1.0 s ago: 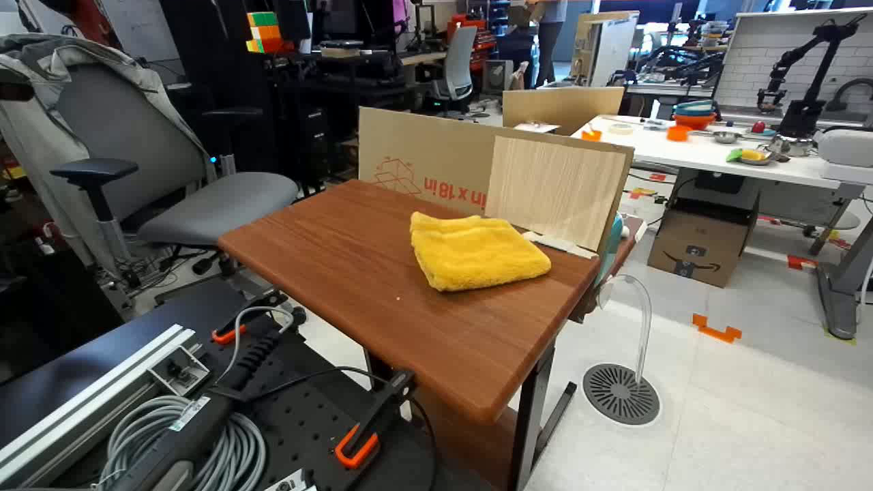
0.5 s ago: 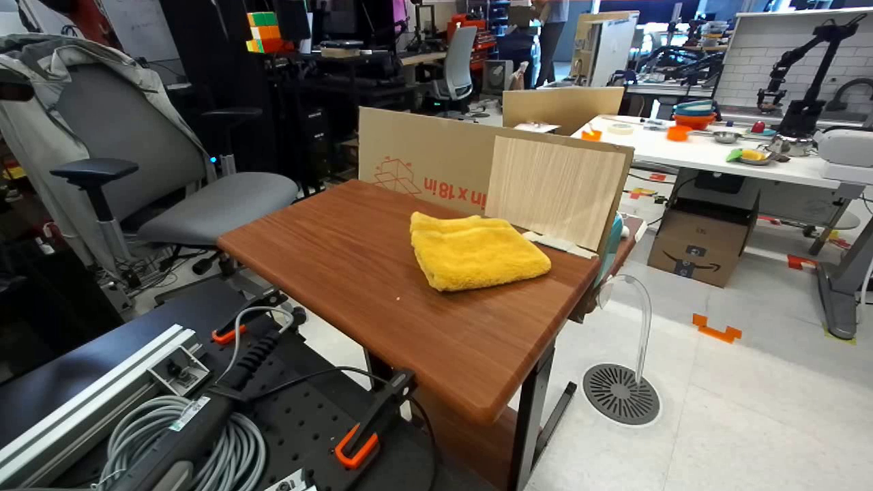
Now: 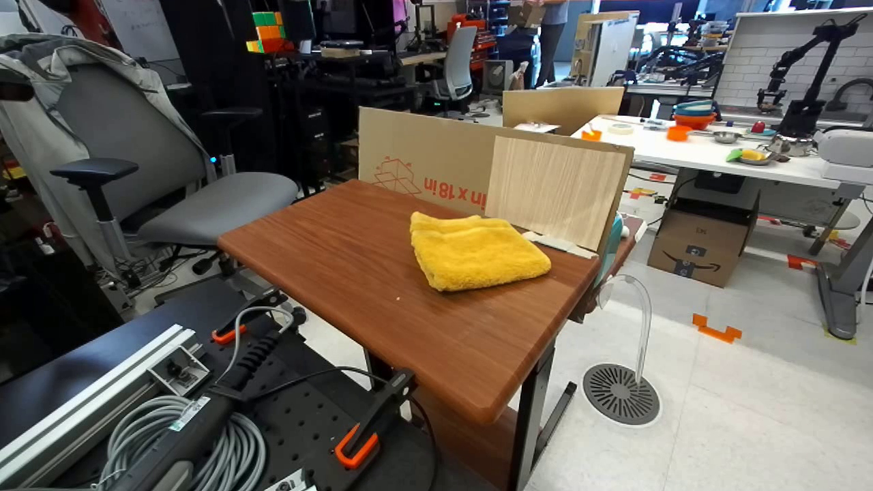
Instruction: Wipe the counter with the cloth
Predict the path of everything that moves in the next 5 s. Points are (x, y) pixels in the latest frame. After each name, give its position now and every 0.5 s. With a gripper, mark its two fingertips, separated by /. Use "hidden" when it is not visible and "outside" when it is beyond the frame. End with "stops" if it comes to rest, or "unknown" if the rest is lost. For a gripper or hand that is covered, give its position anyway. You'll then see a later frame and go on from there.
yellow folded cloth: (475, 251) (475, 251) (475, 251) (475, 251) (476, 250) (478, 249) (459, 249) (410, 250) (375, 248) (352, 242) (329, 235)
gripper: (301, 37)/(249, 40) (416, 138)/(378, 118) (454, 190)/(420, 163) (455, 208)/(428, 180) (479, 243)/(466, 214) (483, 271)/(477, 245) (481, 271)/(473, 247) (434, 264)/(417, 247) (376, 257)/(352, 250) (357, 241)/(331, 238) (341, 229)/(315, 226)

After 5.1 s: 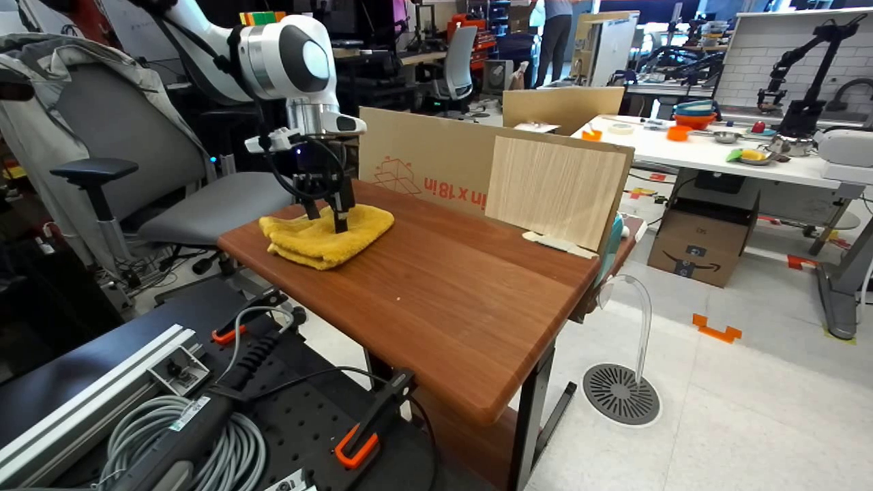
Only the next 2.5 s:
yellow folded cloth: (326, 235) (380, 229) (459, 260) (464, 266) (458, 267) (452, 269)
gripper: (342, 231)/(316, 227) (385, 242)/(364, 228) (471, 275)/(452, 254) (483, 291)/(459, 270) (466, 272)/(438, 255) (459, 218)/(430, 196)

